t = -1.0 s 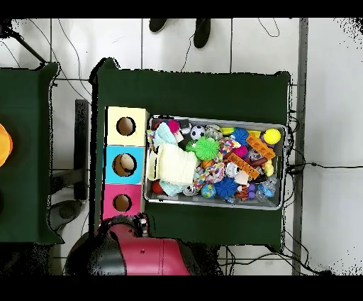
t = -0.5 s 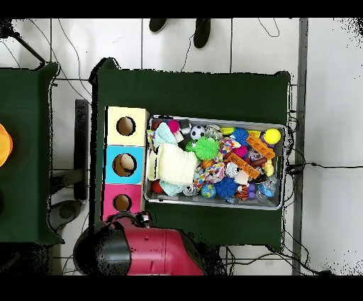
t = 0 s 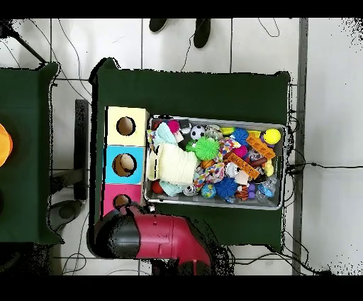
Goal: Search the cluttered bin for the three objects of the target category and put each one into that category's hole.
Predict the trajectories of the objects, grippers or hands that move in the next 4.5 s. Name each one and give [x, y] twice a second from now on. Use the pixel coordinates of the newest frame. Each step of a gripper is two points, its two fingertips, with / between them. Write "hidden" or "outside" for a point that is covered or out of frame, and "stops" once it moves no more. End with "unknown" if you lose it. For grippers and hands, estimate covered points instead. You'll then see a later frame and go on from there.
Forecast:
gripper: [139, 206]/[151, 205] [142, 198]/[155, 198] [147, 194]/[159, 194] [166, 184]/[178, 186] [192, 185]/[203, 190] [207, 197]/[218, 203] [209, 209]/[219, 215] [219, 218]/[228, 225] [223, 224]/[231, 231] [229, 219]/[237, 226]

